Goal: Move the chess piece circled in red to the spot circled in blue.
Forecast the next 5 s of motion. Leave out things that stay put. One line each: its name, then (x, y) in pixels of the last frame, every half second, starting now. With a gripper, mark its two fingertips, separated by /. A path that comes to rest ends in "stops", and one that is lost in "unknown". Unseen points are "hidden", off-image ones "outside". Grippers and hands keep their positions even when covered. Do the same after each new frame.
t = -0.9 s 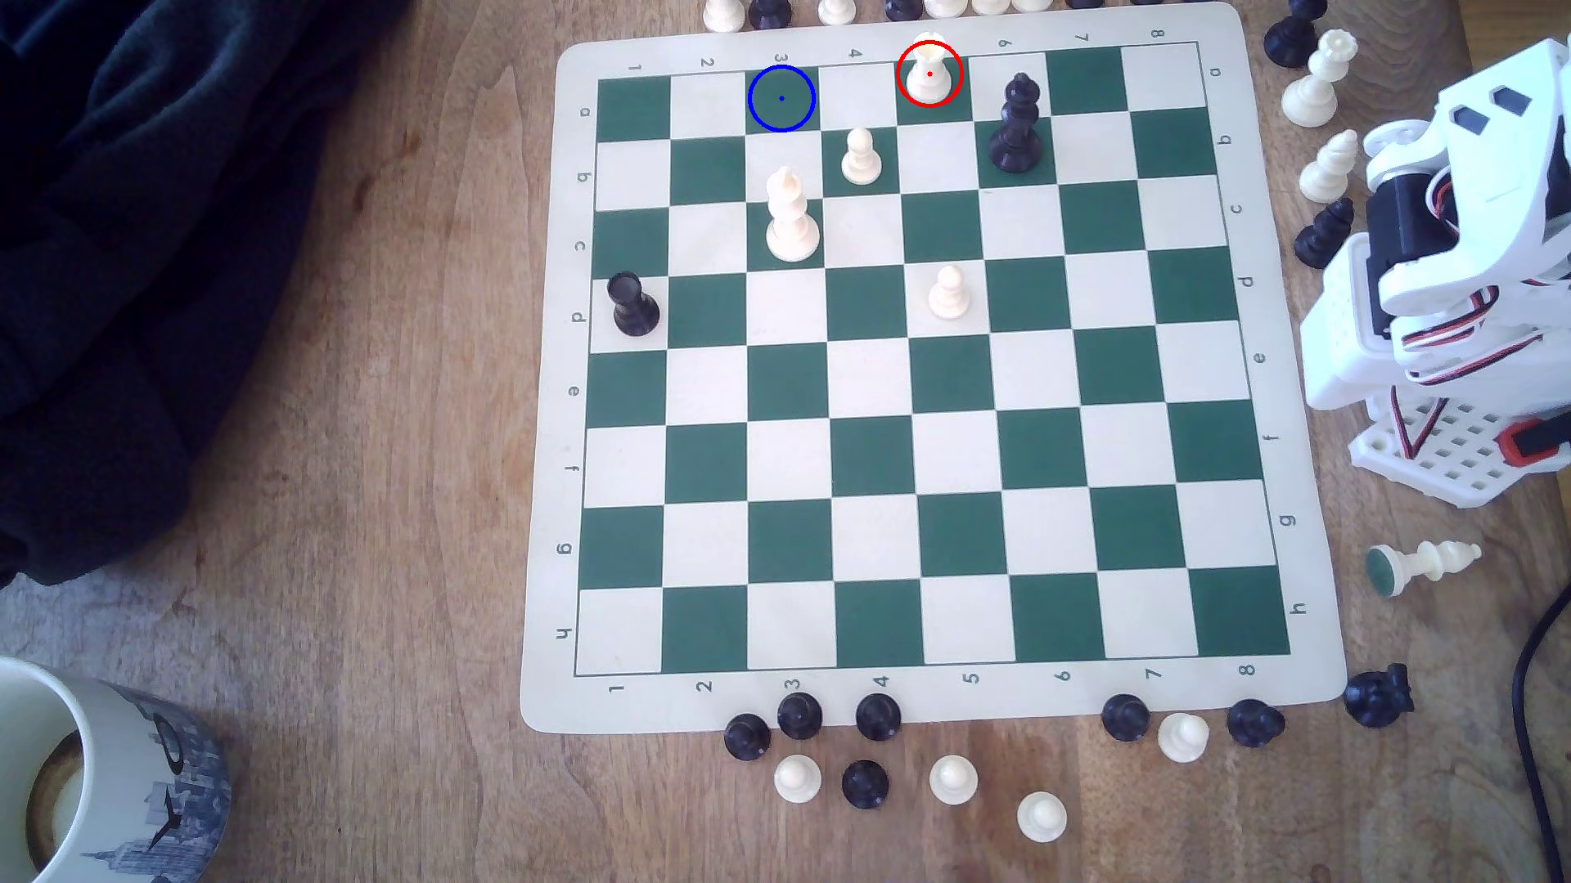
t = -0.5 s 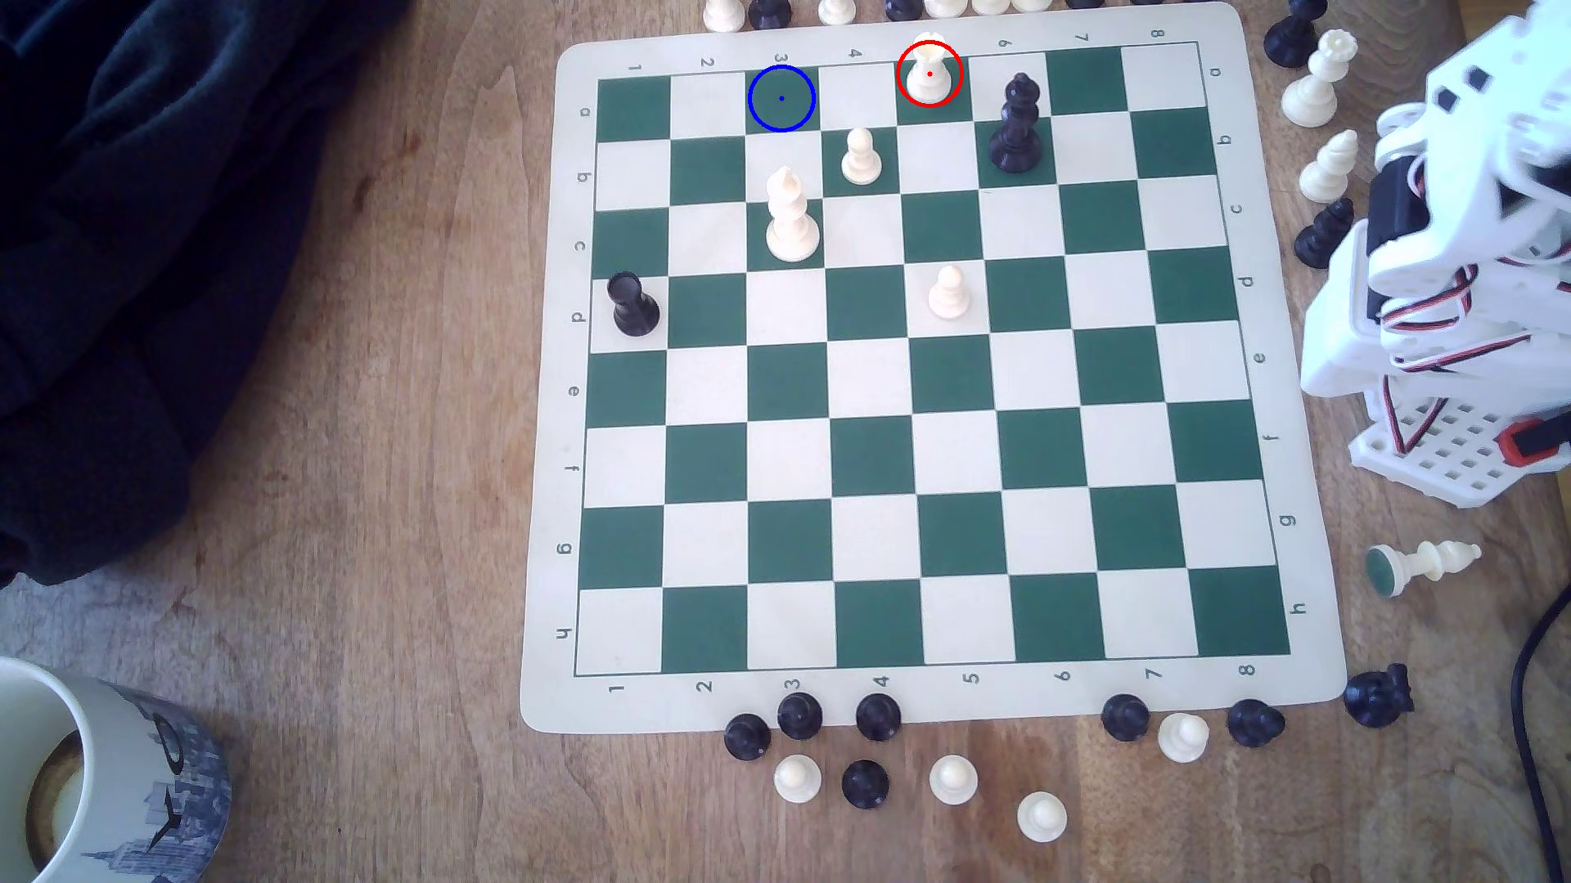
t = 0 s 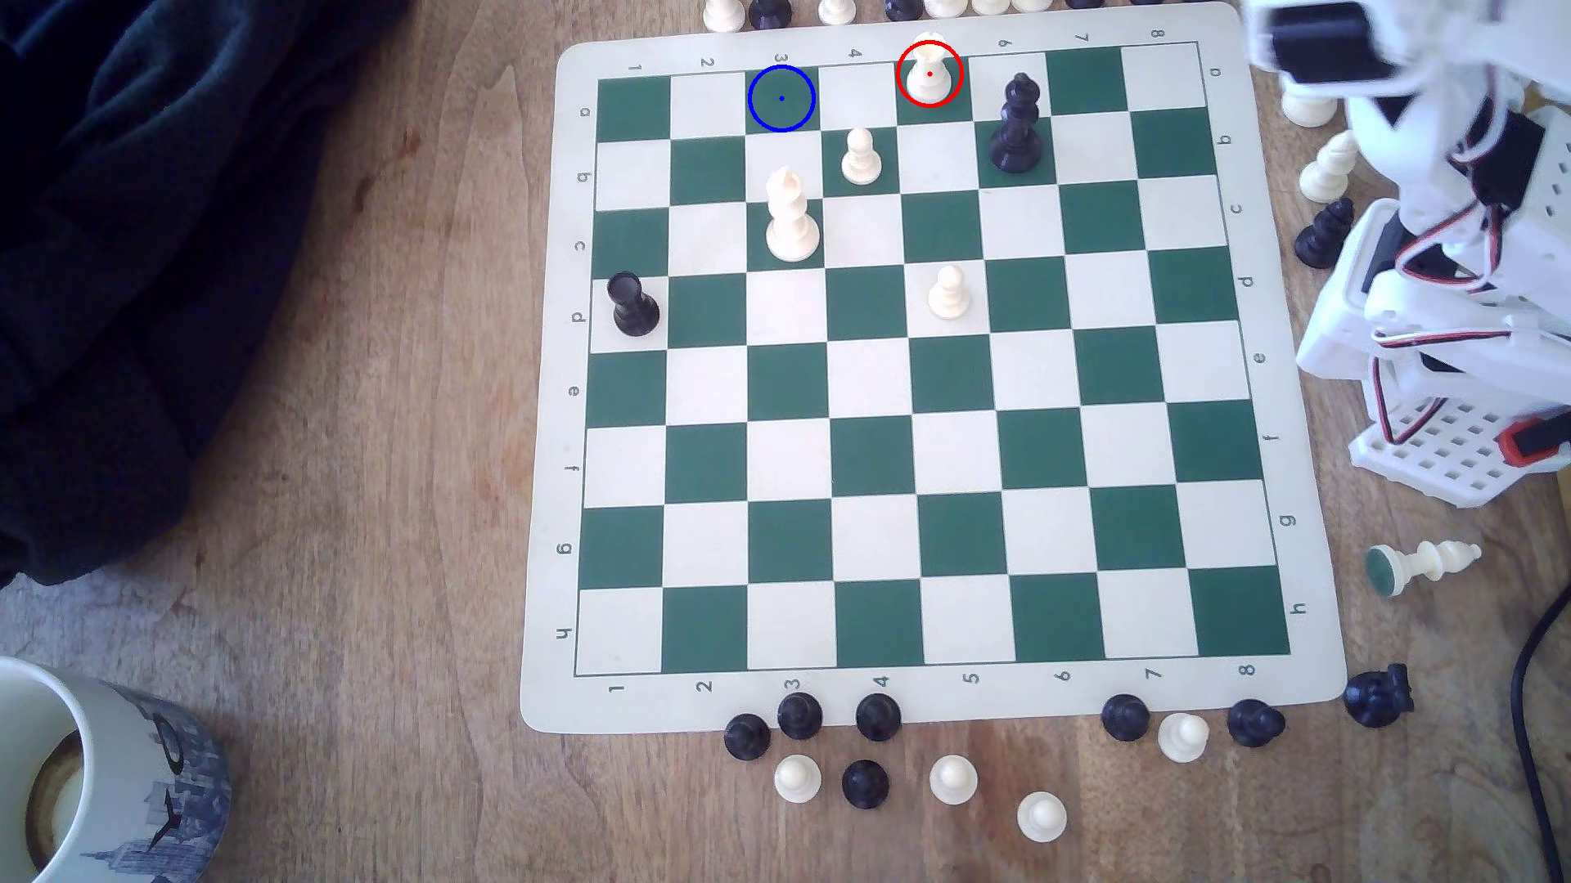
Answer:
white chess pawn: (928, 74) (928, 74) (928, 74) (928, 74) (928, 74) (928, 74) (928, 74) (928, 70) (929, 65) (930, 59) (841, 45)
gripper: outside outside outside (939, 43)/(962, 19) (918, 69)/(943, 44) (930, 60)/(956, 35) (925, 74)/(950, 49) (920, 82)/(941, 60) (915, 81)/(931, 64) (917, 70)/(927, 59) (812, 32)/(821, 20)

